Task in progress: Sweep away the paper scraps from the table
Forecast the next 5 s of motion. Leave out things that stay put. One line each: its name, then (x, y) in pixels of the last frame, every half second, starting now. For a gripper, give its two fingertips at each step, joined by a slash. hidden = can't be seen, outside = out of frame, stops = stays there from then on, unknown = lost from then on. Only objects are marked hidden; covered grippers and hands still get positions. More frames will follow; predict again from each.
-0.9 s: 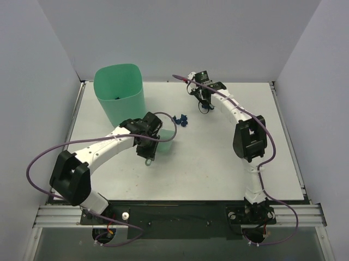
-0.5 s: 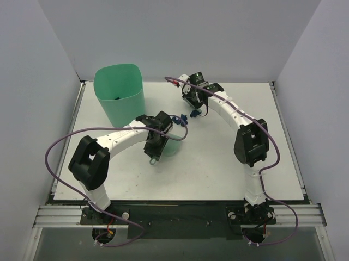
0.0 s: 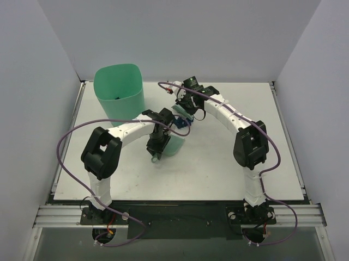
green dustpan: (170, 143) (170, 136) (169, 138) (169, 140) (169, 141) (169, 139) (171, 131) (176, 116) (178, 89) (147, 63) (135, 67)
green hand brush: (184, 110) (181, 118) (180, 123) (180, 125) (180, 125) (179, 122) (188, 116) (211, 114) (215, 126) (212, 127) (209, 127)
blue paper scraps: (180, 123) (176, 130) (173, 137) (171, 141) (172, 142) (172, 140) (173, 132) (178, 118) (179, 93) (148, 67) (129, 72)
blue paper scraps: (188, 121) (182, 132) (179, 138) (177, 143) (176, 143) (176, 141) (177, 132) (183, 116) (184, 90) (153, 63) (131, 71)
robot's left gripper: (155, 157)/(159, 159) (155, 152)/(159, 153) (155, 153)/(159, 155) (154, 156)/(158, 157) (157, 157)/(161, 158) (157, 155)/(161, 156) (156, 152)/(161, 153) (163, 137)/(168, 138) (169, 108)/(174, 108) (149, 86)/(153, 84) (140, 86)/(141, 82)
robot's right gripper: (187, 112)/(188, 111) (183, 121)/(185, 119) (183, 125)/(184, 124) (182, 127)/(183, 126) (183, 125)/(184, 124) (184, 124)/(186, 123) (190, 115)/(191, 114) (221, 111)/(223, 111) (219, 128)/(221, 129) (217, 130)/(218, 130) (213, 130)/(215, 130)

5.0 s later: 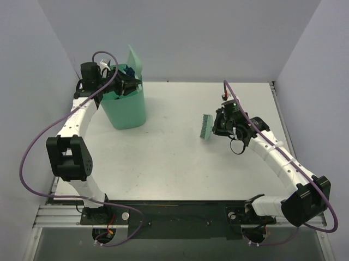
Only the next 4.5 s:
green dustpan: (135, 67) (126, 62) (124, 58) (151, 73) (184, 112) (186, 131) (186, 141) (185, 142) stops
green hand brush: (209, 127) (210, 126) (214, 124) (228, 122) (239, 122) (231, 119) (219, 120) (207, 126) (197, 132) (197, 134)
robot's left gripper: (140, 86)/(141, 82) (131, 78)/(130, 74) (130, 76)/(128, 72) (159, 94)/(162, 92) (175, 135)/(180, 135) (178, 156)/(183, 157) (174, 154)/(186, 157) (165, 148)/(181, 150) (142, 146)/(160, 146) (138, 145)/(156, 145)
robot's right gripper: (213, 130)/(215, 130) (213, 129)/(214, 129) (215, 128)/(217, 128) (237, 121)/(239, 121) (241, 124)/(244, 125) (237, 125)/(239, 125) (221, 125)/(223, 125) (210, 125)/(212, 126) (203, 134)/(212, 138) (208, 131)/(226, 136)

